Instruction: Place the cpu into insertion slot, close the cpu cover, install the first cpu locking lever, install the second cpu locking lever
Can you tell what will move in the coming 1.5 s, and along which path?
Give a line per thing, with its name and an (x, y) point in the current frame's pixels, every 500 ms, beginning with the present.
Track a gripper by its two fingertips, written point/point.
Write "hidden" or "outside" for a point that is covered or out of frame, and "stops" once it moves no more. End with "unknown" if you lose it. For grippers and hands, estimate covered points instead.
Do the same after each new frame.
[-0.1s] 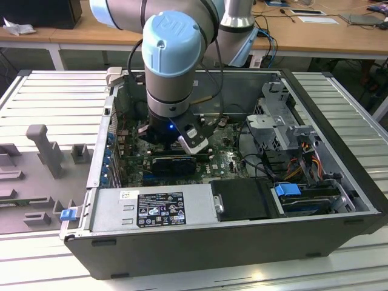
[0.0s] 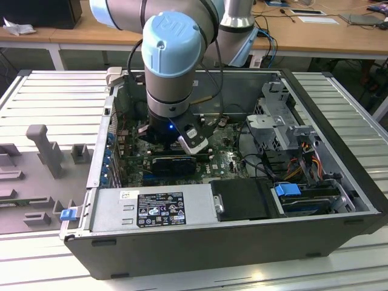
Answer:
gripper: (167, 148)/(167, 148) (166, 148)/(166, 148) (166, 145)/(166, 145) (166, 140)/(166, 140)

